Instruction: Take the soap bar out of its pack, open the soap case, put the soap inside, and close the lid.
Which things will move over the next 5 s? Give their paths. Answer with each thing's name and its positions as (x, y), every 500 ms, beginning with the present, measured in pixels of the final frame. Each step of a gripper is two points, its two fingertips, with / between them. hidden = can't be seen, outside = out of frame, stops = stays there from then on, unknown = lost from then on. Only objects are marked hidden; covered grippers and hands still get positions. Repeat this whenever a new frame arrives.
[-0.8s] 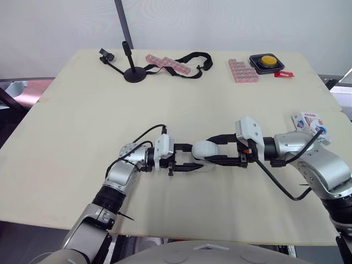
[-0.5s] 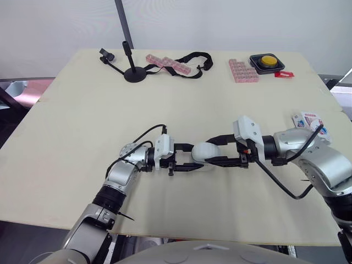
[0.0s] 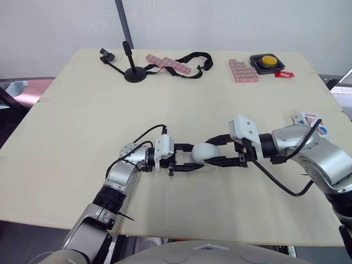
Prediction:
right gripper: (204, 161)/(205, 142) (203, 161)/(204, 142) (204, 166)/(204, 142) (204, 170)/(205, 142) (214, 165)/(215, 139) (235, 178)/(237, 152) (248, 182)/(251, 158) (234, 153)/(236, 143) (214, 140)/(214, 138) (205, 147)/(205, 145) (205, 148)/(205, 147)

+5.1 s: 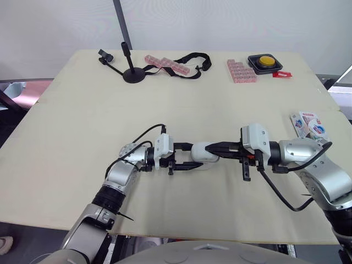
white soap case: (205, 155) (205, 155) (204, 156) (204, 155) (201, 154) (195, 155) (195, 164) stops
left gripper: (203, 164)/(202, 147) (203, 164)/(202, 147) (203, 164)/(201, 148) (203, 164)/(201, 147) (200, 162)/(199, 147) (196, 158)/(194, 149) (197, 160)/(195, 160) (200, 161)/(197, 164) (189, 155)/(182, 152) (174, 147)/(163, 138) (163, 141)/(147, 127)
right gripper: (205, 148)/(205, 147) (205, 148)/(206, 147) (205, 150)/(205, 148) (229, 143)/(229, 136) (229, 173)/(231, 143) (229, 175)/(230, 144) (228, 174)/(229, 144) (228, 176)/(230, 146) (233, 172)/(238, 146) (239, 167)/(249, 146) (243, 163)/(257, 146)

